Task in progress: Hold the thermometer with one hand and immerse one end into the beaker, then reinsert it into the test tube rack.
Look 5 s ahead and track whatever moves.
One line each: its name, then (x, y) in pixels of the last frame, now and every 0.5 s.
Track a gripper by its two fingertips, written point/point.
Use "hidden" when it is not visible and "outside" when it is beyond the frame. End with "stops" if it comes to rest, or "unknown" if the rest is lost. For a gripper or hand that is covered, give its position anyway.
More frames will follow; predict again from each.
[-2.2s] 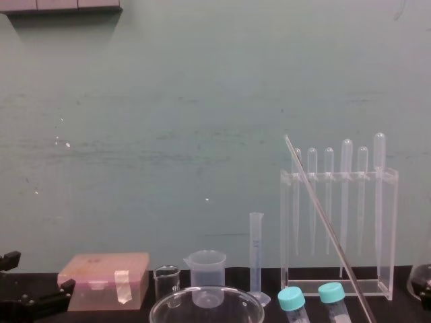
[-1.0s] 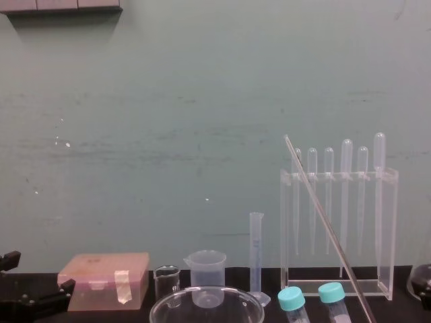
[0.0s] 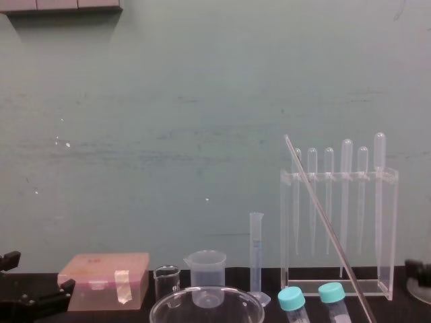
glass thermometer with red bulb: (341, 254) (341, 254) (341, 254) (341, 254) (341, 254) (341, 254) (341, 254) (354, 215) (375, 150) (353, 57) (253, 63)
right gripper: (422, 277)/(409, 268) (364, 214)/(391, 210) (308, 190)/(341, 182) (281, 190)/(315, 180) (279, 191)/(311, 181) (287, 188)/(308, 181) (294, 186)/(304, 183) (320, 136)/(326, 135) (358, 54)/(364, 54) outside outside

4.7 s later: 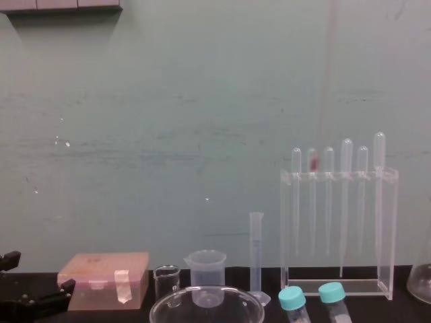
glass thermometer with red bulb: (332, 12) (200, 98) (187, 183) (196, 227) (196, 225) (196, 228) (196, 230) (196, 231) stops
right gripper: outside outside (162, 86)/(167, 85) (170, 135)/(175, 131) (170, 131)/(175, 128) (171, 135)/(176, 131) (171, 137)/(176, 133) (170, 139)/(175, 135) (170, 140)/(175, 136) stops

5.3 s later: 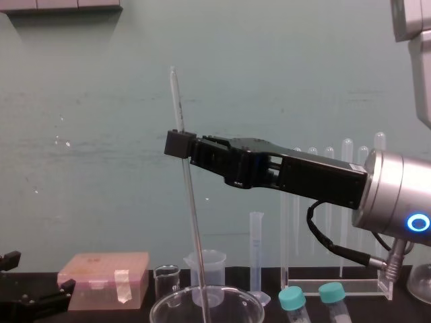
glass thermometer with red bulb: (196, 235) (195, 235) (196, 233) (196, 234) (197, 226) (205, 179) (251, 121) (355, 47) (402, 137) (396, 176) (385, 210)
right gripper: (170, 143)/(174, 139) (169, 143)/(174, 139) (170, 142)/(174, 138) (170, 142)/(174, 138) (172, 132)/(176, 128) (181, 73)/(187, 72) (187, 38)/(193, 38) outside (384, 29)/(390, 30) (375, 75)/(381, 75) (361, 121)/(367, 119)

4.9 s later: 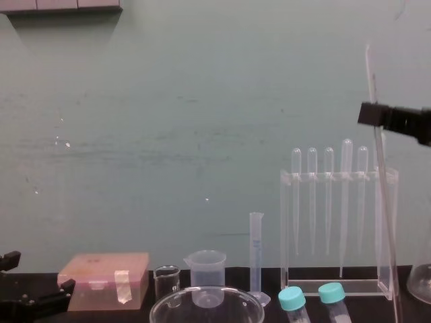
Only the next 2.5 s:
glass thermometer with red bulb: (387, 205) (378, 230) (361, 240) (341, 246) (335, 252) (335, 252)
right gripper: (363, 114)/(369, 112) (352, 150)/(357, 148) (346, 162)/(353, 158) (341, 167)/(352, 162) (349, 182)/(364, 174) (428, 249)/(419, 242)

